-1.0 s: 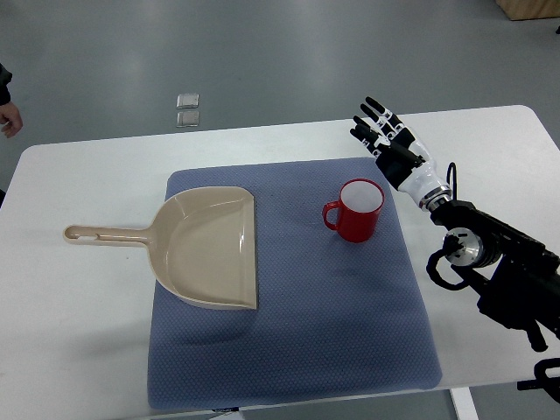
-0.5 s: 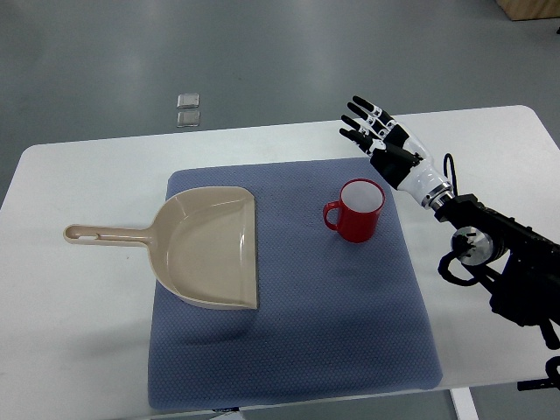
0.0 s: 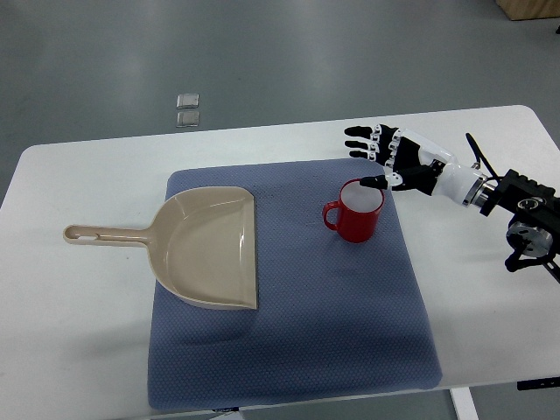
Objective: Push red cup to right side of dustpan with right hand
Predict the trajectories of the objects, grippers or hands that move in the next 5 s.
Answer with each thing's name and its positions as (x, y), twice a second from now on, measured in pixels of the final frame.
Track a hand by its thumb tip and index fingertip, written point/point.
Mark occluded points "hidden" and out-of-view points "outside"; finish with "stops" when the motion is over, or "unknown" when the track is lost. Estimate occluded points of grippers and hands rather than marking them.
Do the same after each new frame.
red cup: (356, 211) (356, 211) (356, 211) (356, 211) (356, 211) (354, 214) (345, 216) (328, 218) (308, 224) (290, 231) (274, 238)
right robot hand: (361, 182)/(346, 131) (357, 202)/(342, 149) (356, 210)/(342, 157) (355, 220)/(341, 167) (348, 225)/(337, 173) (341, 227)/(333, 178) (329, 229)/(322, 179) (313, 232)/(305, 181) (293, 236)/(285, 185) (276, 242)/(267, 190) (262, 247)/(253, 194)

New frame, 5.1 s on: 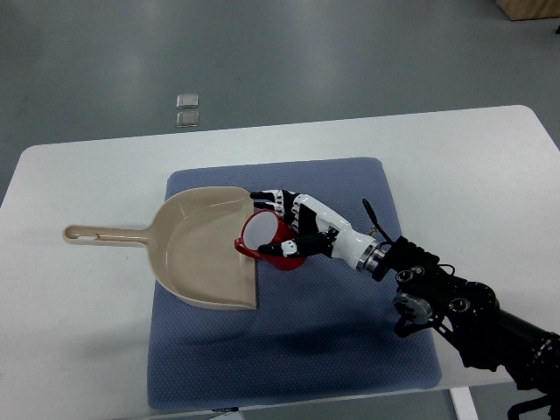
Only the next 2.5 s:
red cup: (271, 240) (273, 243) (280, 247) (282, 247) stops
right robot hand: (259, 249)/(250, 195) (262, 256)/(254, 203) (265, 263)/(259, 210) (279, 231)/(276, 181) (292, 199)/(293, 153) (303, 173)/(307, 130)

